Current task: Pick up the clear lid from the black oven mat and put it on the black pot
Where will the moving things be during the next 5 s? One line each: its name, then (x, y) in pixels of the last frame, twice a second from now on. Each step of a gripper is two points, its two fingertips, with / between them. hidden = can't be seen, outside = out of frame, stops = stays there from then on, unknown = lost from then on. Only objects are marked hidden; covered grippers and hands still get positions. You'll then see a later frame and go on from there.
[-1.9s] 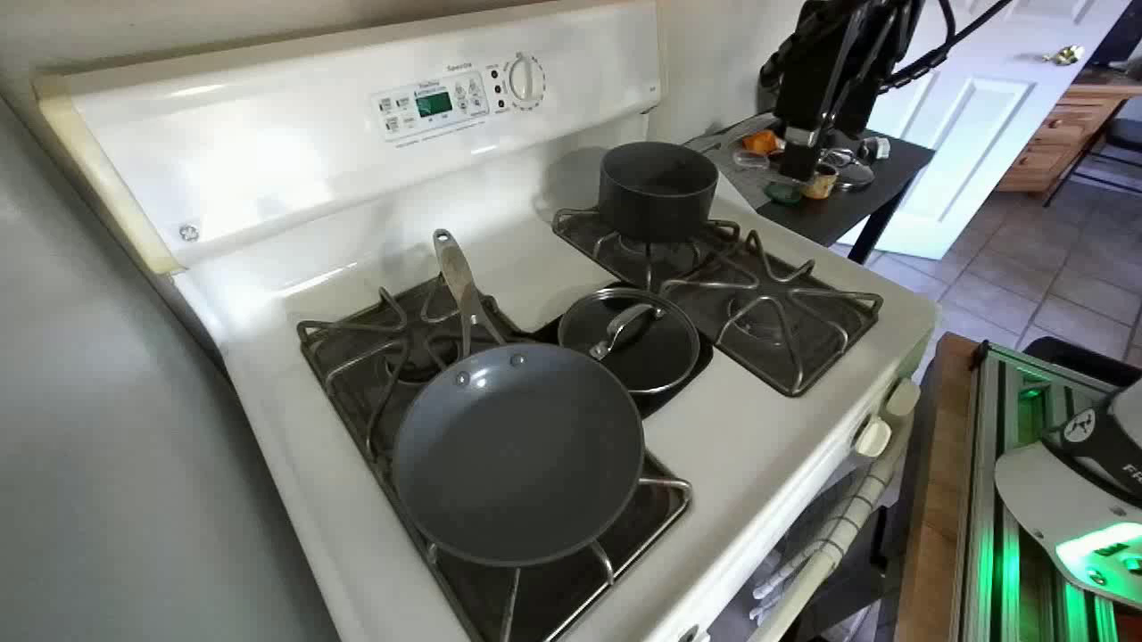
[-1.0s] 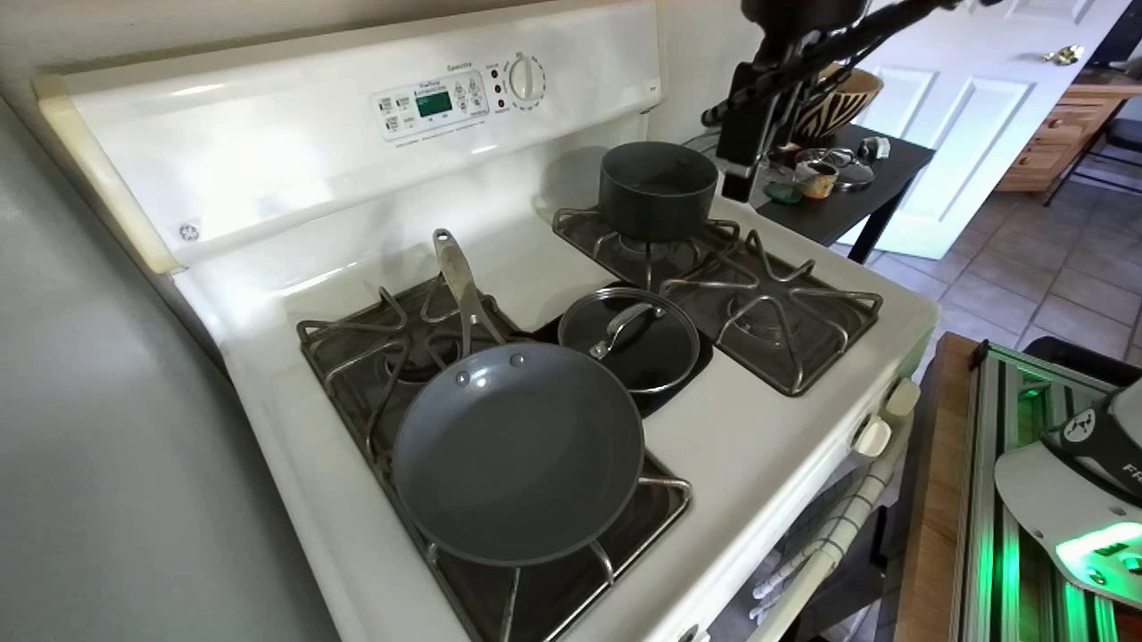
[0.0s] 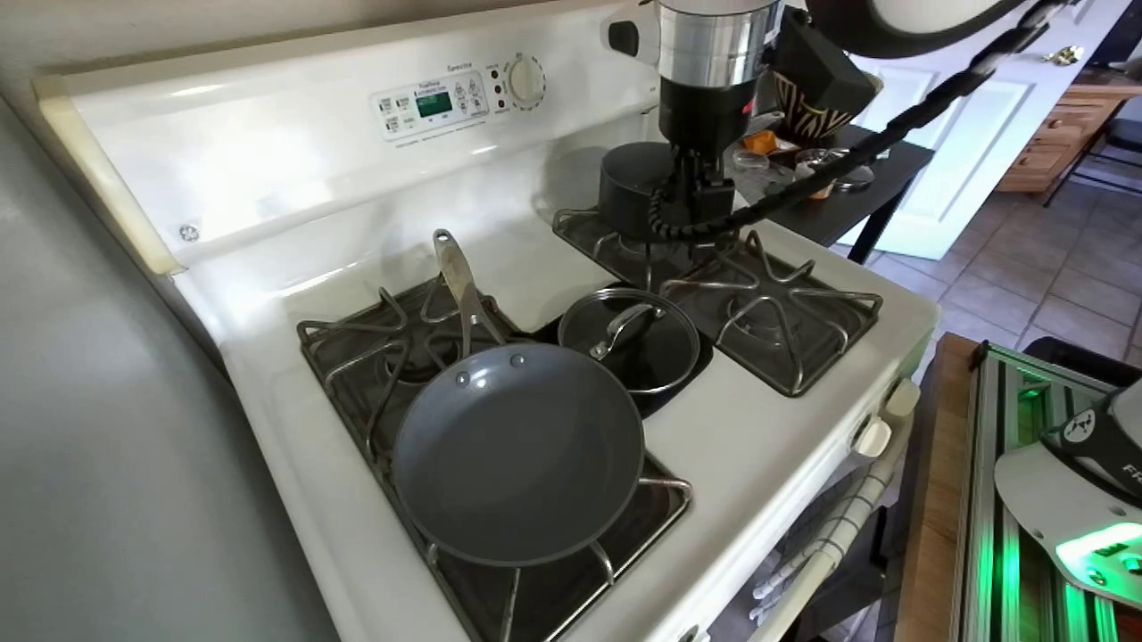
gripper: (682, 197)/(698, 253) (658, 219)/(686, 272) (626, 271)/(666, 320) (624, 300)/(660, 342) (613, 307)/(647, 348) (608, 319)/(636, 352) (599, 317)/(628, 352) (608, 317)/(635, 347) (621, 317)/(643, 339) (626, 325)/(641, 339) (641, 335)/(646, 339)

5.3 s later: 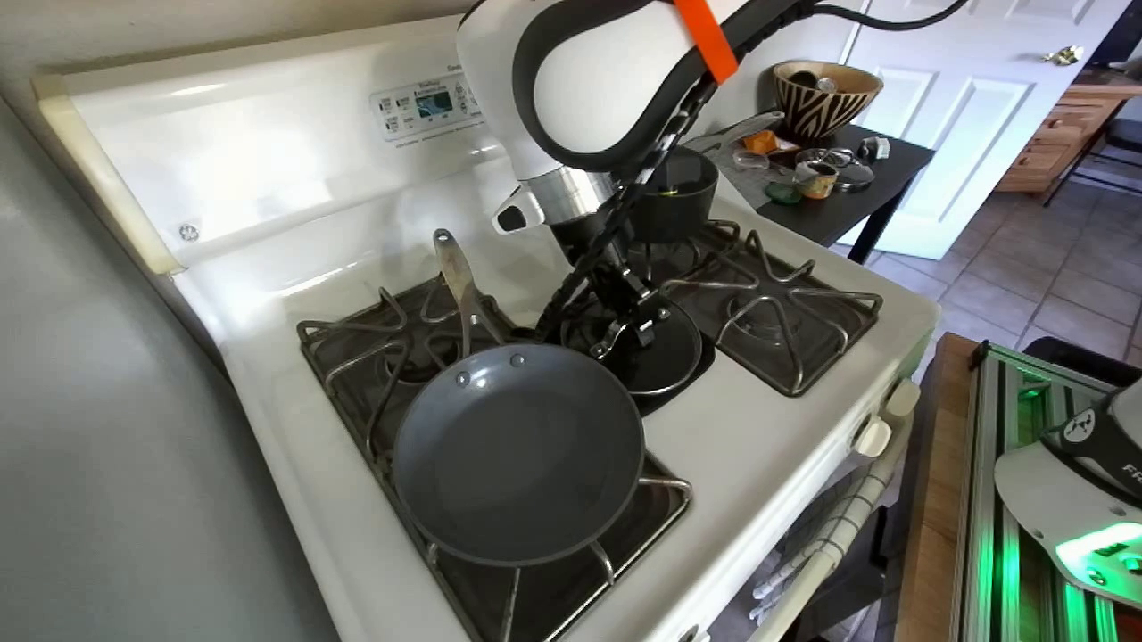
clear glass lid: (630, 341) (628, 332) (627, 324) (623, 299) (626, 221) (626, 177) (630, 159) (635, 150) (642, 147) (649, 149) (654, 151)
gripper: (646, 338)/(646, 338) (645, 337)/(645, 337) (638, 322)/(638, 322) (633, 295)/(633, 295) (639, 222)/(639, 222) (641, 159)/(641, 159) (638, 162)/(638, 162) (649, 144)/(649, 144) (656, 138)/(656, 138) (663, 142)/(663, 142) (671, 142)/(671, 142)

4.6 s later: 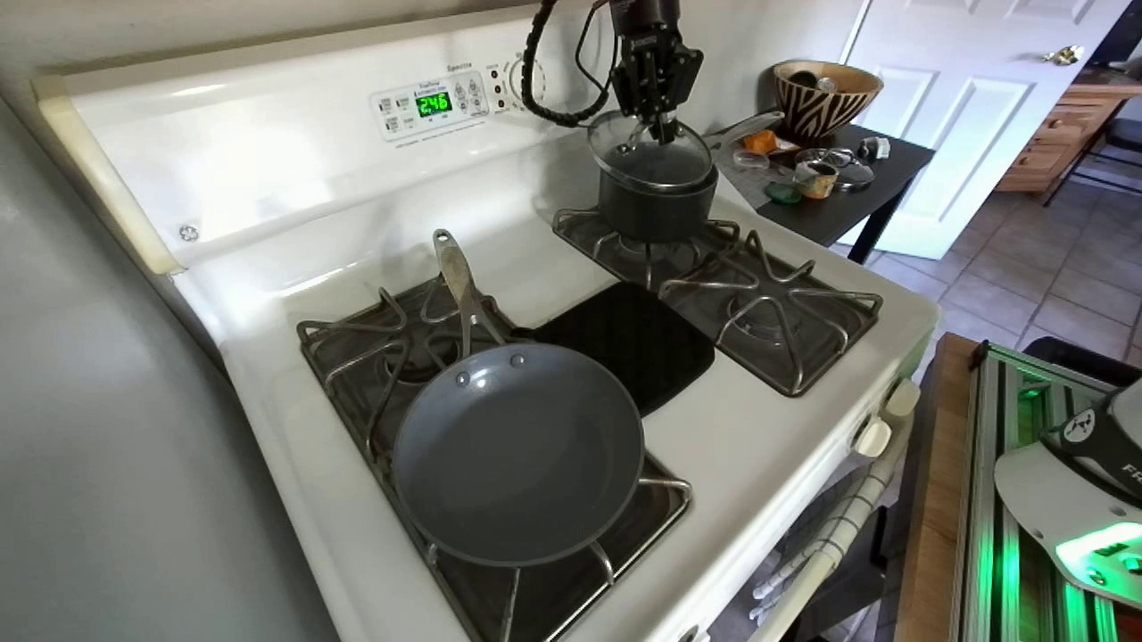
gripper: (665, 142)/(665, 142) (672, 142)/(672, 142) (678, 148)/(678, 148) (677, 152)/(677, 152) (674, 154)/(674, 154) (670, 154)/(670, 154) (671, 154)/(671, 154) (674, 153)/(674, 153) (665, 154)/(678, 152) (642, 138)/(688, 131) (616, 80)/(674, 80)

